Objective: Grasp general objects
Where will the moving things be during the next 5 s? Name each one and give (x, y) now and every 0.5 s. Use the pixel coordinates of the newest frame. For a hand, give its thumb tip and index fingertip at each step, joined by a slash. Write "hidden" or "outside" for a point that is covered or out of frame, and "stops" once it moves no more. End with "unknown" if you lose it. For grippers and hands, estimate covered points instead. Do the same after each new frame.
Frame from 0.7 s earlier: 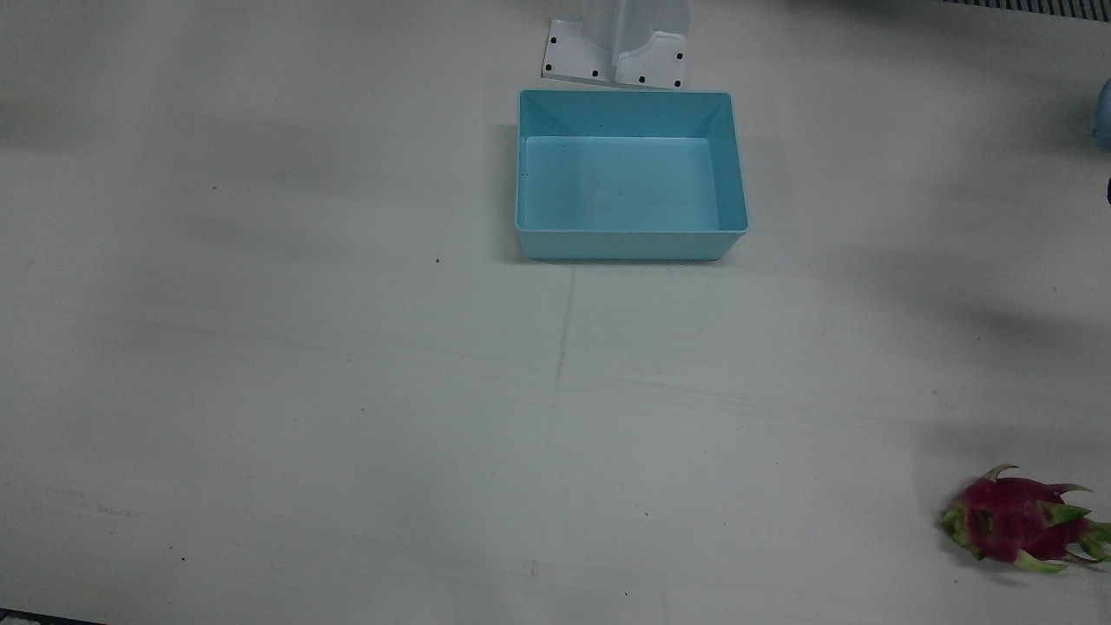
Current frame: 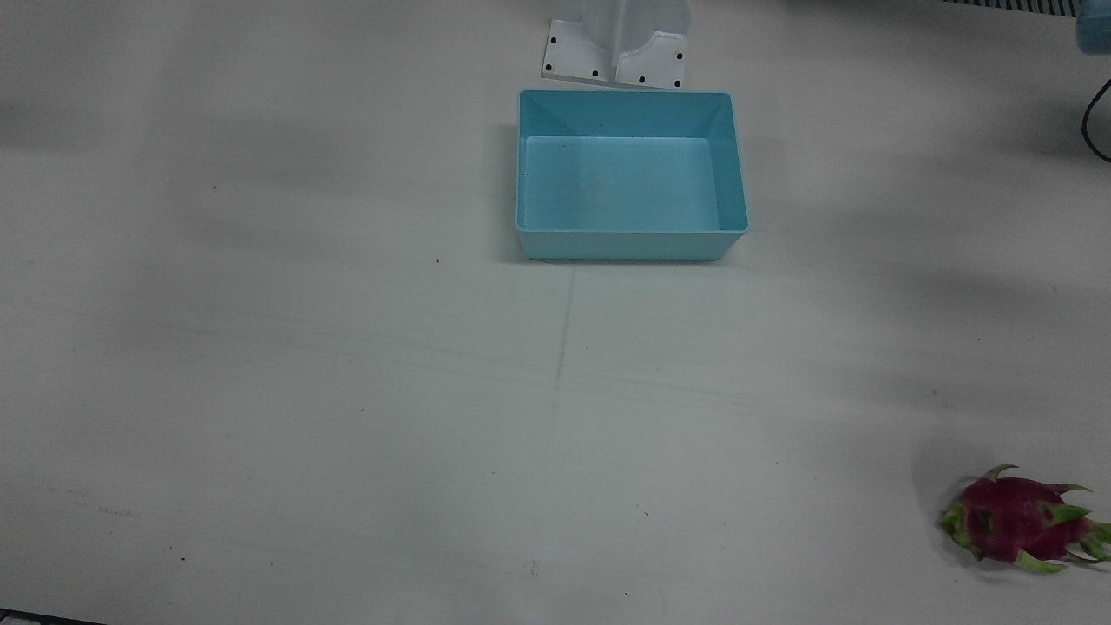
white five-fingered robot hand: outside outside outside (973, 378)/(1039, 577) (988, 417)/(1066, 595) (1004, 457)/(1092, 614) (1006, 467)/(1093, 622) (998, 456)/(1073, 622) (991, 444)/(1053, 623) (989, 443)/(1043, 623) (993, 447)/(1036, 611)

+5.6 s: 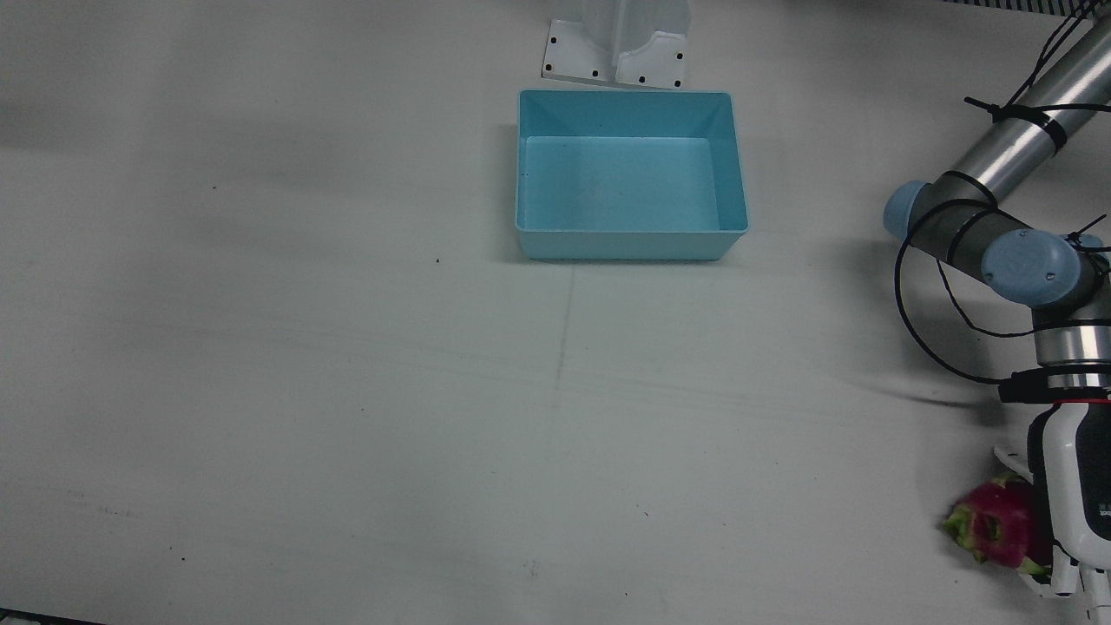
pink dragon fruit: (1019, 524) (1042, 531) (1064, 537) (1023, 485) (963, 417) (904, 348) (793, 247) (671, 137) (615, 83) (607, 67) (598, 51)
white five-fingered robot hand: (996, 450)/(1021, 571) (1013, 453)/(1043, 574) (1029, 456)/(1064, 577) (1004, 417)/(1015, 524) (968, 366)/(946, 455) (931, 315)/(876, 385) (828, 222)/(757, 277) (709, 118)/(626, 160) (655, 67)/(566, 101) (648, 53)/(557, 85) (640, 40)/(548, 68)

